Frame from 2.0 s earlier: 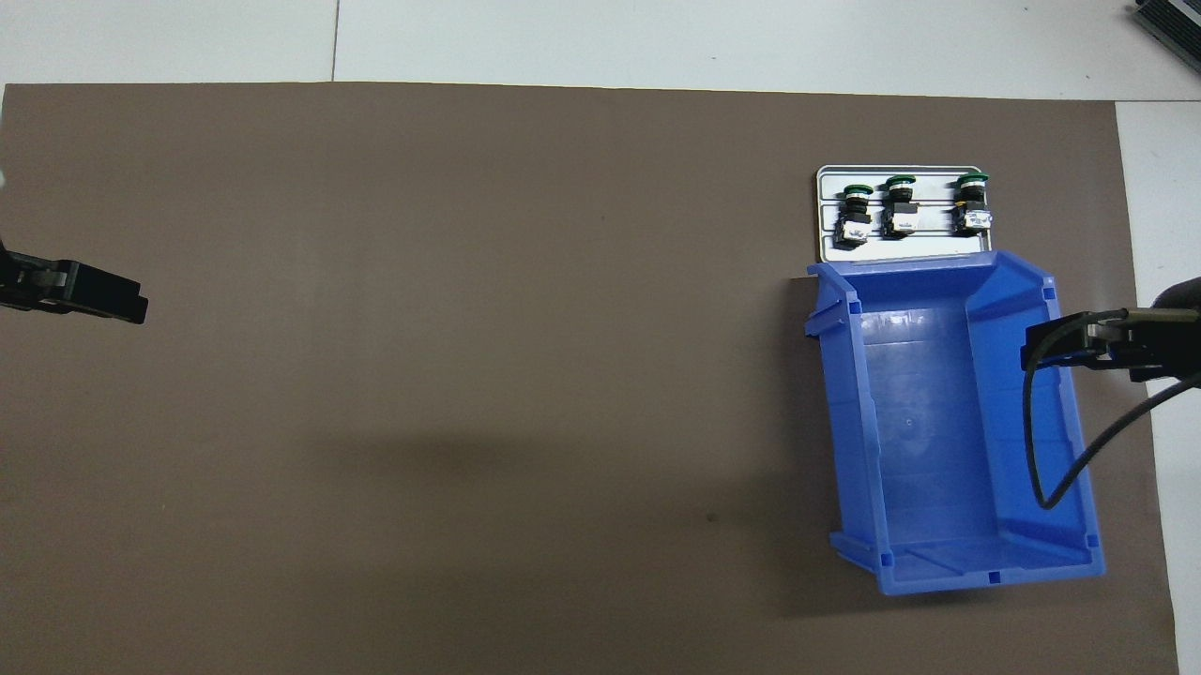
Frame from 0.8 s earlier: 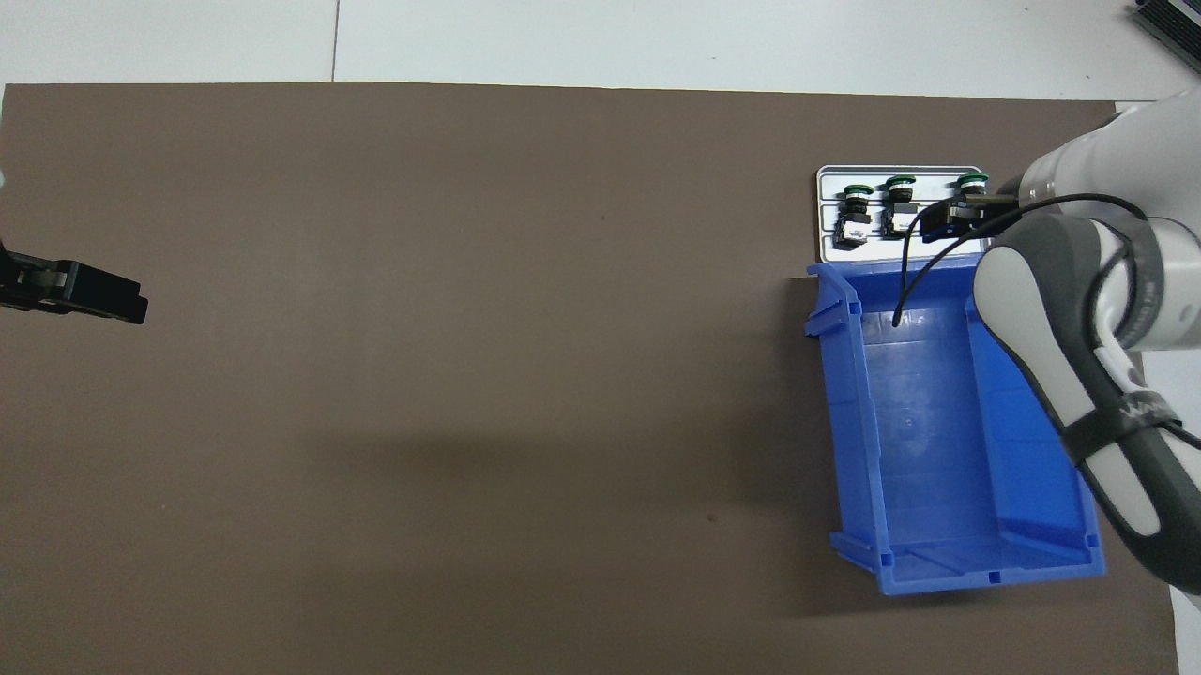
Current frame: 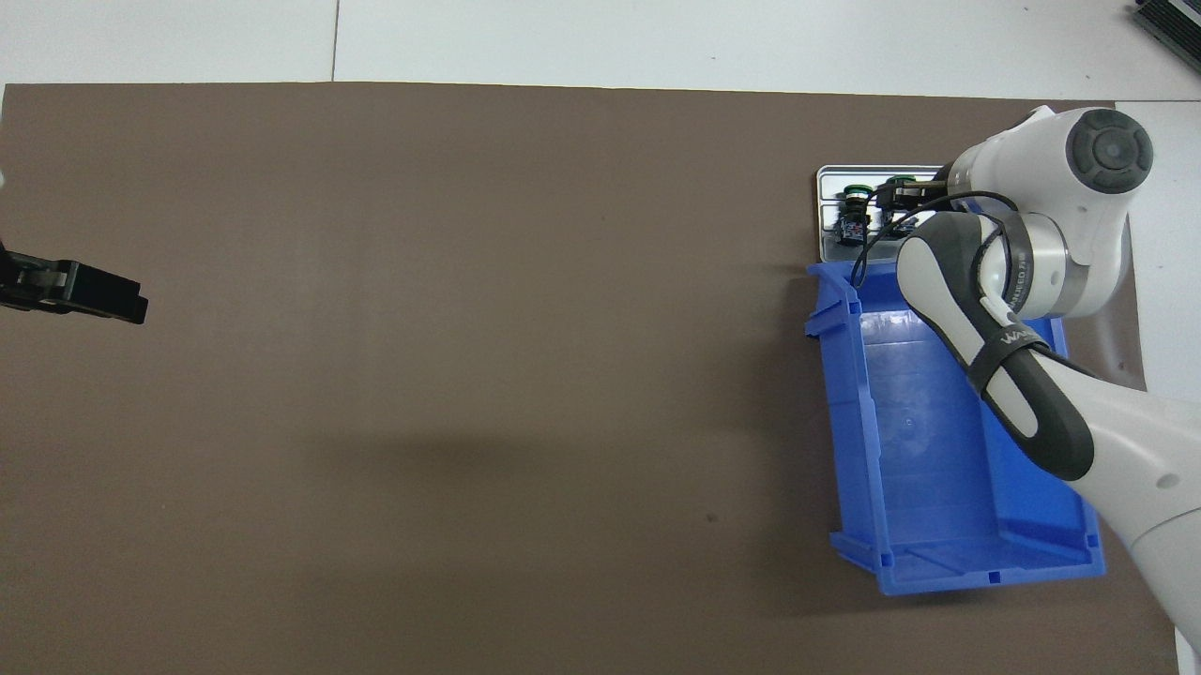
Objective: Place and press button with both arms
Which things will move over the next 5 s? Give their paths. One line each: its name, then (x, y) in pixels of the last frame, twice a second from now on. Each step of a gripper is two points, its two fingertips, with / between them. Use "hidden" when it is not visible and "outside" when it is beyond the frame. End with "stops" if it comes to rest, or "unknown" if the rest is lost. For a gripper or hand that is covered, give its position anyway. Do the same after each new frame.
robot's right gripper: (940, 202)/(886, 199) (943, 201)/(893, 197) (923, 207)/(882, 204) (913, 209)/(886, 207) (918, 188)/(887, 187) (837, 201)/(804, 196) (718, 242)/(689, 225) (615, 302)/(596, 277) (557, 325)/(548, 296) (540, 344)/(538, 314) (547, 356)/(547, 328)

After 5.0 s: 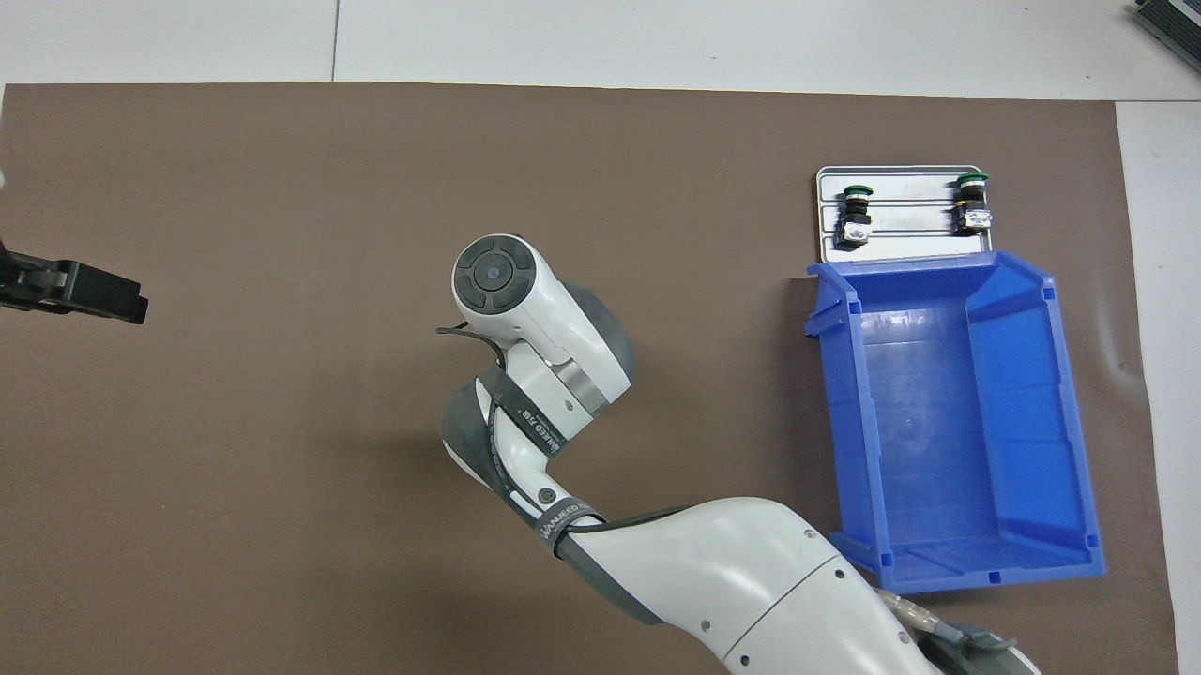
robot's left gripper: (136, 310)/(29, 299) (139, 309)/(32, 298) (139, 311)/(35, 288) (216, 316)/(130, 266) (292, 332)/(238, 262) (413, 357)/(382, 287) (503, 365)/(478, 297) (553, 372)/(526, 311) (571, 359)/(542, 304) (575, 350)/(545, 297) (576, 346)/(556, 310)
robot's right gripper: (548, 357)/(548, 329) (556, 348)/(557, 305) (618, 305)/(611, 257) (799, 278)/(766, 229) (973, 262)/(918, 222) (1083, 268)/(1022, 247) (1088, 286)/(1028, 278) (1131, 308)/(1066, 308) (1191, 310)/(1117, 313) (1164, 324)/(1090, 319) (1170, 340)/(1073, 332)

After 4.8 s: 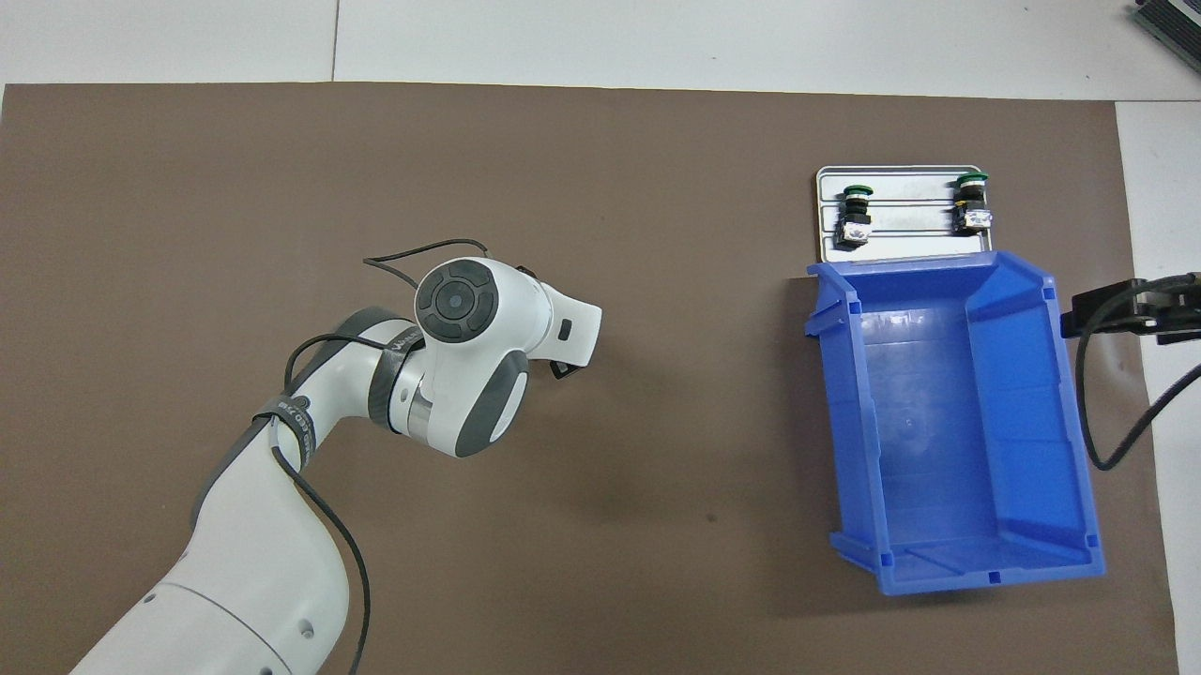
green-capped push button: hidden hidden hidden (458, 275) (407, 263) (437, 286) (468, 308) (494, 328) (515, 346) (516, 355) (516, 360)
robot's left gripper: (574, 348)/(548, 301) (573, 339)/(562, 320) (583, 302)/(570, 283) (475, 271)/(460, 252) (406, 267)/(394, 249) (398, 272)/(386, 253) (462, 299)/(449, 280) (515, 324)/(502, 305) (529, 349)/(516, 329) (530, 359)/(518, 339) (529, 364)/(518, 344)
robot's right gripper: (1159, 332)/(1070, 326) (1179, 349)/(1080, 340) (1164, 348)/(1061, 341) stops

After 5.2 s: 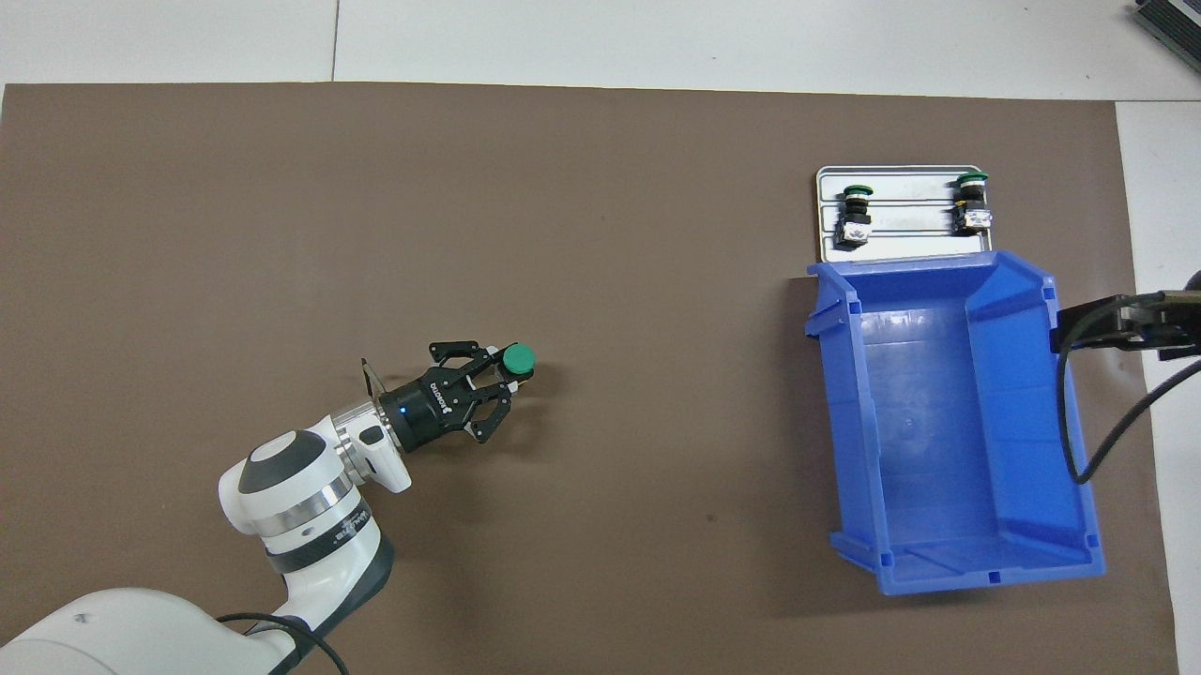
robot's left gripper: (530, 365)/(518, 345) (528, 367)/(516, 347) (528, 375)/(509, 344) (519, 379)/(498, 346) (520, 388)/(497, 350) (523, 399)/(502, 361) (511, 403)/(492, 364) (468, 410)/(453, 371) (413, 410)/(402, 374) (390, 385)/(376, 357) (394, 356)/(390, 352)

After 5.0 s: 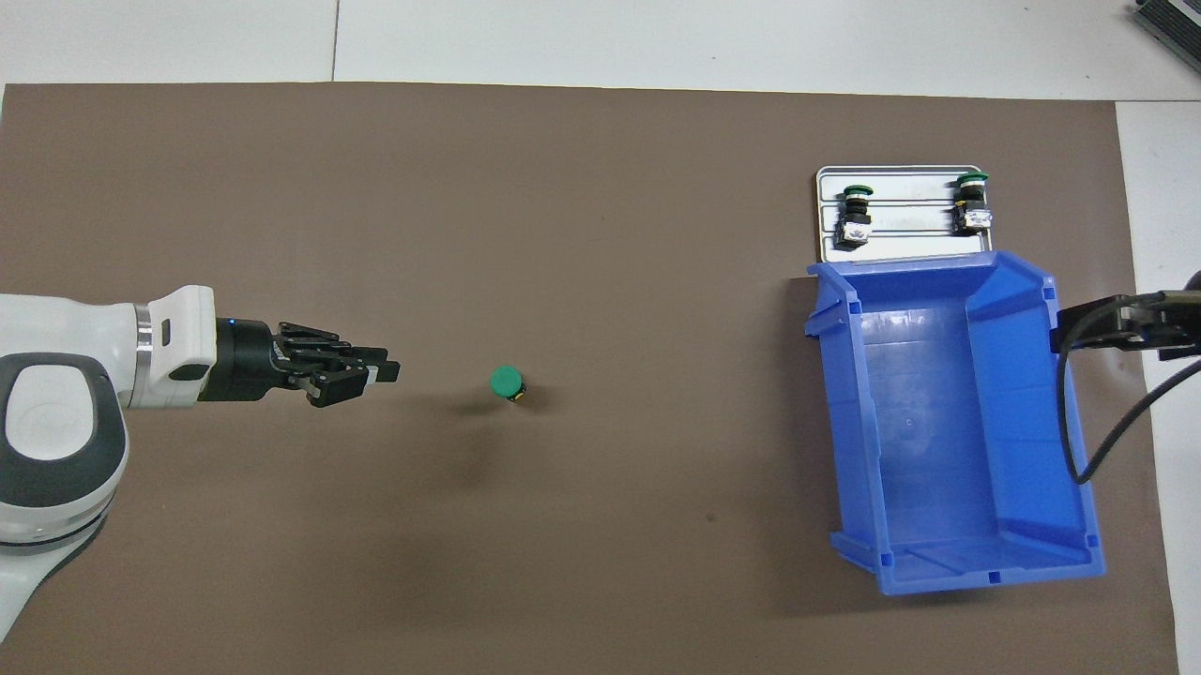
robot's left gripper: (394, 355)/(391, 352) (430, 336)/(429, 335) (472, 349)/(471, 349) (491, 360)/(490, 360) (505, 375)/(504, 374) (505, 374)/(505, 373) (485, 350)/(464, 346) (376, 344)/(296, 326) (206, 292)/(109, 281) (146, 269)/(39, 255) (168, 319)/(65, 304)
robot's right gripper: (1162, 348)/(1060, 341) (1162, 348)/(1060, 341) (1162, 348)/(1060, 341) (1162, 348)/(1060, 341) (1162, 348)/(1060, 341) (1162, 348)/(1060, 341) (1162, 348)/(1060, 341) (1162, 348)/(1060, 341) (1162, 348)/(1060, 341) (1162, 348)/(1059, 341) (1065, 338)/(962, 336)

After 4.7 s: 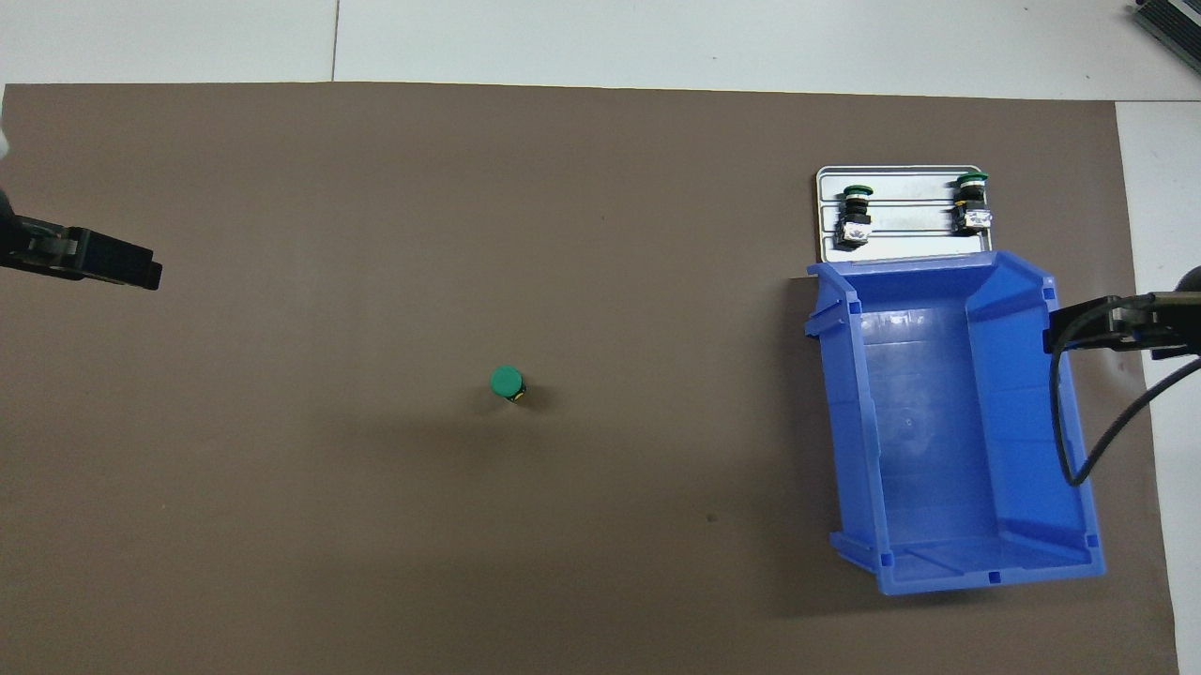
robot's left gripper: (156, 289)/(51, 275) (168, 324)/(66, 310) (163, 324)/(61, 310) (152, 323)/(49, 311) stops
robot's right gripper: (1140, 345)/(1038, 342) (963, 345)/(861, 340) (760, 374)/(672, 356) (617, 382)/(544, 365) (548, 379)/(484, 369) (533, 357)/(471, 348) (542, 363)/(483, 358) (543, 372)/(486, 367) (542, 377)/(487, 372) stops

